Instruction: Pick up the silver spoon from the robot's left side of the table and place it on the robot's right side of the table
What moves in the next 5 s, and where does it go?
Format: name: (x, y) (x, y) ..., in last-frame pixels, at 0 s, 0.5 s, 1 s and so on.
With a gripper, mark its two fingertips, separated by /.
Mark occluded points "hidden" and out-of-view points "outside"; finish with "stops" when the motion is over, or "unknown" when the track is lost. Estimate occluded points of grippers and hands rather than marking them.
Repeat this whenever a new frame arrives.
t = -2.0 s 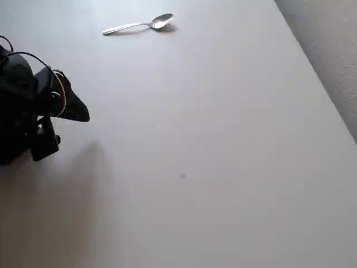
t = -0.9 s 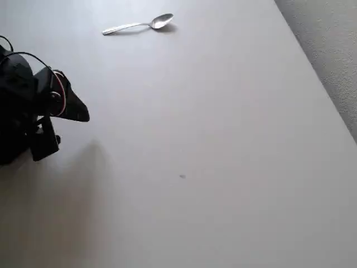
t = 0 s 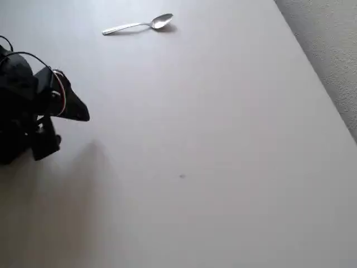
silver spoon: (141, 24) (141, 24) (141, 24) (141, 24) (140, 26) (139, 32) (150, 36) (184, 87) (188, 125) (186, 152) (185, 151)
black robot gripper: (88, 120)/(89, 117) (91, 96)/(91, 92) (105, 46)/(108, 22) (126, 39)/(123, 17) (133, 31)/(129, 18) (134, 32)/(133, 27) (134, 36)/(134, 30) (146, 84)/(146, 79) (144, 131)/(145, 126) (138, 167)/(139, 161) (152, 152)/(154, 147)

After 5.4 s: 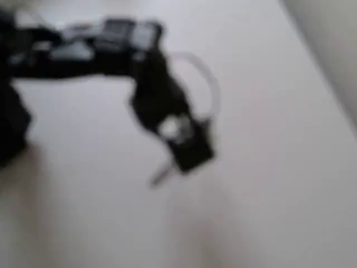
silver spoon: (184, 150) (184, 150) (173, 144) (171, 179) (168, 199) (165, 202) (164, 190) (163, 182) stops
black robot gripper: (162, 140)/(165, 136) (169, 159)/(181, 158) (170, 152)/(177, 153) (169, 187)/(175, 189) (163, 203)/(169, 209) (159, 202)/(168, 216) (158, 188)/(177, 215) (152, 177)/(182, 210) (96, 87)/(137, 91) (77, 66)/(96, 59) (86, 95)/(88, 92)

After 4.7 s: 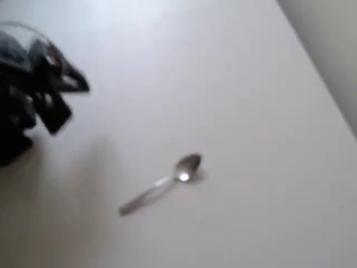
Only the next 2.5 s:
black robot gripper: (87, 92)/(89, 88) (86, 98)/(88, 95) (85, 103)/(87, 100) (85, 102)/(86, 100) stops

